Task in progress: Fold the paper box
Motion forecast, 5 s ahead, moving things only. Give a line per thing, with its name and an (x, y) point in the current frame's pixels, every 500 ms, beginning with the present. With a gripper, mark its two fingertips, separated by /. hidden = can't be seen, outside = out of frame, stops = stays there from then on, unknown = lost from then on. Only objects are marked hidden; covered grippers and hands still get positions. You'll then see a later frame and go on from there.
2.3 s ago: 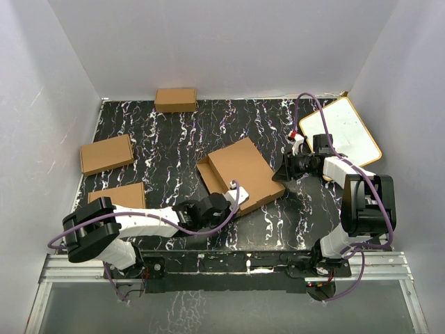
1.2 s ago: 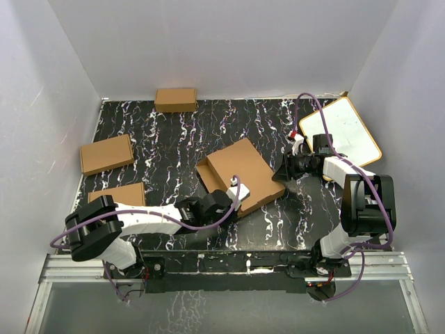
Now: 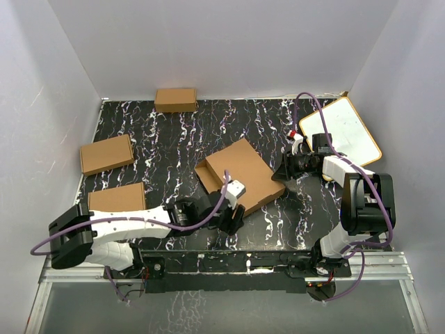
robot's left gripper: (232, 213)/(243, 223) (234, 213)/(243, 221) (237, 212)/(242, 216) (236, 213)/(241, 217) (237, 214)/(241, 217) (239, 215)/(240, 216) (238, 216)/(239, 217) (236, 216)/(237, 217) stops

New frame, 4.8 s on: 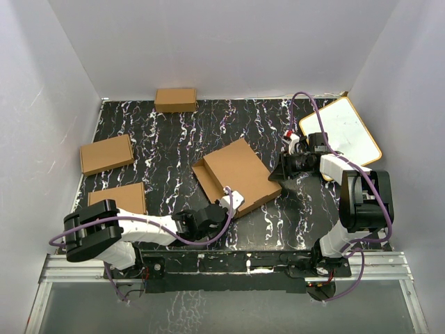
robot's left gripper: (234, 215)/(235, 216) (234, 214)/(234, 215) (234, 213)/(235, 213) (233, 214)/(234, 214) (233, 213)/(234, 214) (234, 213)/(235, 214) (233, 214)/(234, 214) (230, 216)/(231, 216) (230, 215)/(231, 216) (230, 214)/(231, 215) (228, 207)/(236, 215)

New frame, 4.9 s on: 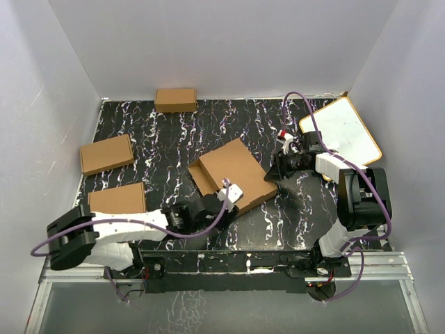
robot's left gripper: (229, 208)/(236, 216) (217, 210)/(233, 228) (218, 207)/(230, 226) (219, 209)/(230, 224) (221, 209)/(232, 224) (225, 210)/(234, 220) (228, 211)/(234, 218) (229, 213)/(231, 216) stops
robot's right gripper: (264, 178)/(269, 176) (266, 178)/(272, 173) (267, 193)/(270, 169) (272, 204)/(272, 180) (272, 184)/(279, 168) (271, 180)/(279, 172) (269, 181)/(277, 175) (268, 182)/(276, 177) (267, 183)/(274, 180) stops

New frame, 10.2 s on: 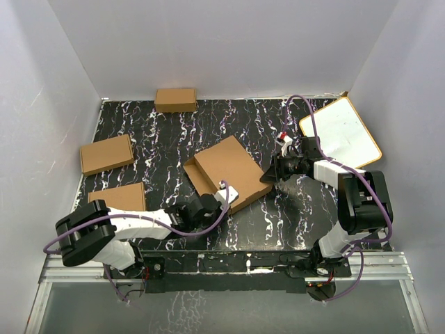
robot's left gripper: (227, 214)/(228, 215) (227, 213)/(227, 214) (227, 212)/(227, 213) (227, 213)/(227, 214) (226, 212)/(227, 213) (226, 211)/(226, 212) (226, 211)/(227, 212) (227, 209)/(228, 210) (227, 208)/(229, 210) (219, 200)/(235, 210) (200, 215)/(218, 215)

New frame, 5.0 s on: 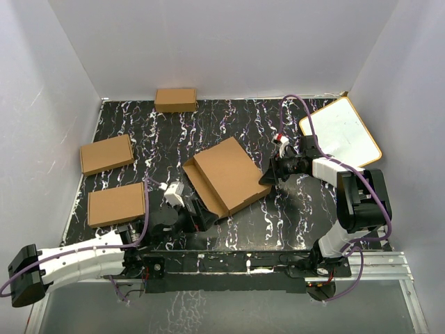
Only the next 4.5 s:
robot's left gripper: (200, 215)/(218, 215) (203, 221)/(220, 211) (212, 218)/(227, 206) (217, 218)/(230, 205) (217, 217)/(228, 205) (221, 214)/(229, 206) stops

